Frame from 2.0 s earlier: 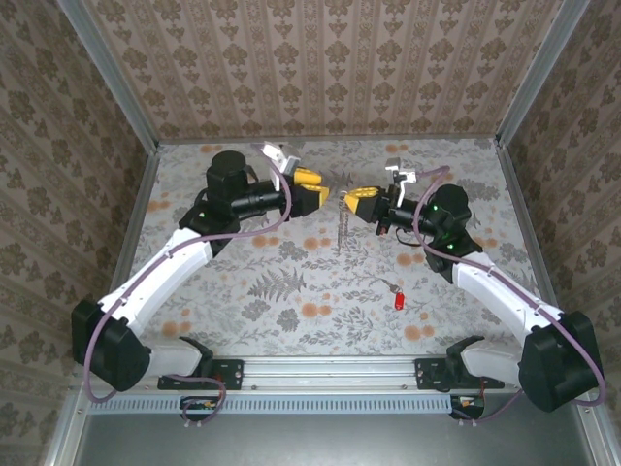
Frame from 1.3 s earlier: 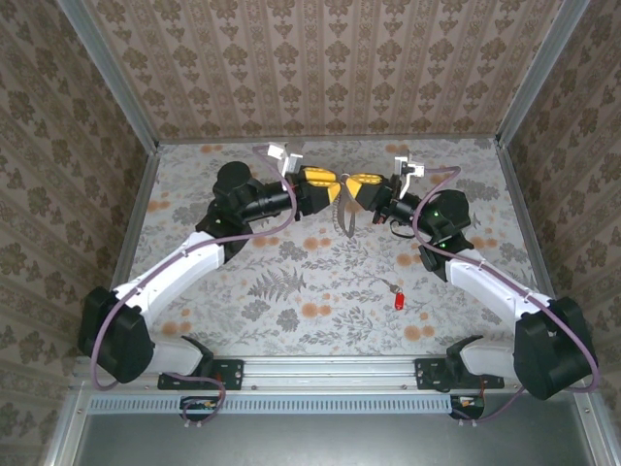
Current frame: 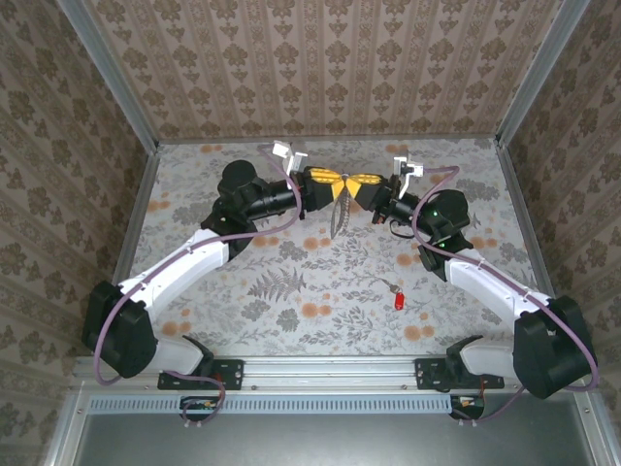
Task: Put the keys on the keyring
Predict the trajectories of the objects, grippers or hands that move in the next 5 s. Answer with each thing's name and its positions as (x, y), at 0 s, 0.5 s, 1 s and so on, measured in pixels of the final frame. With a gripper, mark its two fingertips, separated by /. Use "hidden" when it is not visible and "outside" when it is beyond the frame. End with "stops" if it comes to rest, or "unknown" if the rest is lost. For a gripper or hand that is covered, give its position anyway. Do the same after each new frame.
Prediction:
metal keyring holder: (341, 208) (345, 209) (344, 215) (343, 220) (344, 230) (340, 230) (341, 224) (342, 216) (343, 208) stops
robot's left gripper: (341, 179)/(343, 184) (344, 180)/(344, 180) (343, 182)/(343, 182) (342, 196)/(342, 196) (342, 205)/(342, 205) (343, 205)/(343, 205) (315, 165)/(322, 174) (331, 169)/(336, 177) (343, 179)/(347, 187) stops
robot's right gripper: (348, 180)/(348, 180) (348, 181)/(349, 179) (365, 191)/(371, 183) (358, 201)/(362, 191) (349, 208)/(351, 201) (346, 206)/(346, 205) (352, 191)/(352, 191) (350, 184)/(350, 184) stops

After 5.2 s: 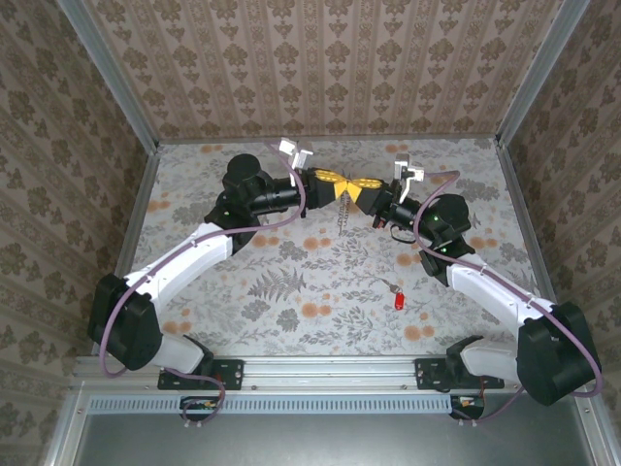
metal keyring holder: (343, 209) (346, 213) (348, 217) (349, 221) (341, 236) (341, 236) (344, 224) (346, 213) stops
robot's left gripper: (346, 183)/(347, 185) (347, 187)/(347, 188) (345, 199)/(345, 199) (350, 195)/(350, 195) (347, 208)/(347, 208) (347, 209)/(347, 210) (345, 196)/(348, 207) (318, 171)/(325, 179) (333, 176)/(337, 184) (341, 186)/(344, 193) (343, 186)/(344, 189)
robot's right gripper: (349, 184)/(349, 184) (355, 184)/(359, 179) (379, 199)/(386, 195) (369, 206)/(375, 200) (361, 210)/(365, 201) (349, 211)/(351, 206) (350, 205)/(350, 204) (356, 186)/(356, 186) (349, 187)/(350, 187) stops

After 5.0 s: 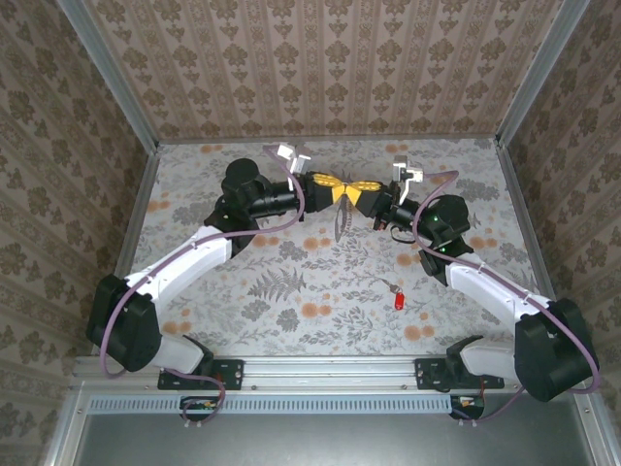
metal keyring holder: (343, 214) (344, 215) (343, 223) (347, 231) (349, 233) (348, 217) (345, 207) (348, 208) (351, 210) (350, 213) (343, 225)
robot's left gripper: (343, 186)/(344, 189) (345, 189)/(345, 189) (345, 194)/(345, 194) (347, 206)/(347, 206) (348, 207)/(348, 207) (323, 176)/(330, 185) (337, 176)/(340, 183) (346, 180)/(347, 186) (351, 184)/(352, 187) (352, 187)/(352, 187) (347, 199)/(347, 200)
robot's right gripper: (348, 188)/(348, 187) (359, 188)/(363, 181) (367, 195)/(372, 186) (354, 208)/(356, 198) (350, 207)/(350, 206) (355, 191)/(355, 190) (355, 182)/(355, 182) (354, 182)/(355, 181) (354, 182)/(355, 181) (362, 187)/(366, 179) (375, 194)/(380, 185)

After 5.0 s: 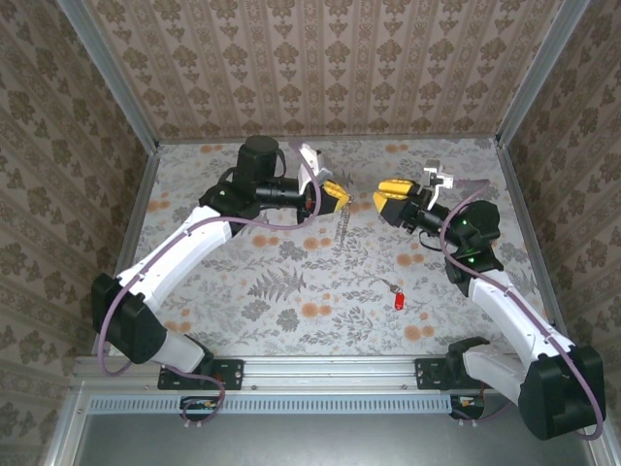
metal keyring holder: (343, 225) (347, 233) (349, 235) (350, 233) (351, 222) (350, 212) stops
robot's left gripper: (347, 199)/(347, 200) (347, 210)/(347, 210) (348, 210)/(348, 211) (348, 209)/(348, 210) (332, 185)/(339, 198) (334, 173)/(338, 183) (347, 185)/(349, 193) (349, 186)/(350, 194) stops
robot's right gripper: (375, 194)/(380, 185) (357, 208)/(360, 199) (352, 210)/(354, 204) (351, 208)/(351, 207) (355, 197)/(355, 196) (357, 190)/(358, 189) stops

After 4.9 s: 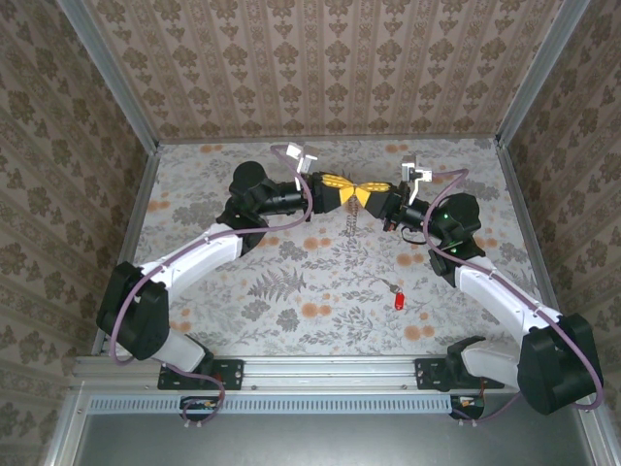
metal keyring holder: (352, 215) (353, 217) (344, 221) (331, 225) (334, 228) (338, 230) (337, 227) stops
key with red tag: (396, 294) (396, 294) (396, 294) (396, 294) (396, 294) (396, 294) (396, 295) (396, 296) (393, 294) (388, 290) (385, 283)
robot's left gripper: (353, 188)/(353, 191) (353, 190)/(353, 190) (347, 196)/(347, 196) (332, 199)/(332, 199) (333, 203)/(333, 203) (335, 204)/(335, 204) (332, 201)/(332, 201) stops
robot's right gripper: (358, 188)/(358, 188) (358, 188)/(358, 188) (379, 188)/(387, 183) (400, 241)/(410, 247) (398, 270)/(409, 275) (396, 281)/(406, 285) (396, 285)/(401, 287) (394, 286)/(399, 288) (394, 287)/(404, 292) (391, 288)/(392, 289) (390, 282)/(391, 283)

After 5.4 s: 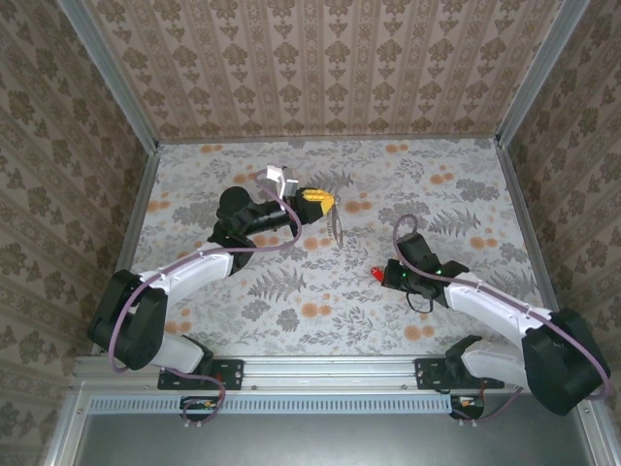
metal keyring holder: (334, 224) (332, 227) (331, 228) (333, 225) (335, 225) (332, 227) (330, 227) (329, 226) (332, 226) (335, 232) (338, 237)
key with red tag: (382, 278) (370, 284) (370, 285) (369, 285) (366, 283) (360, 280) (361, 279) (361, 279) (363, 278) (368, 251) (373, 225)
robot's left gripper: (332, 199)/(332, 199) (332, 200)/(332, 200) (330, 202)/(331, 202) (330, 202)/(330, 202) (330, 201)/(330, 202) (329, 202)/(329, 202) (329, 202)/(329, 202) (329, 202)/(329, 202) (329, 202)/(329, 202) (335, 212)/(335, 212) (339, 215)/(339, 216)
robot's right gripper: (388, 275)/(388, 275) (374, 270)/(384, 272) (378, 285)/(388, 288) (373, 289)/(383, 292) (366, 283)/(375, 286) (362, 279)/(369, 281) (365, 274)/(369, 275) (363, 274)/(367, 276) (367, 272)/(368, 272) (370, 226)/(371, 226) (373, 215)/(373, 215)

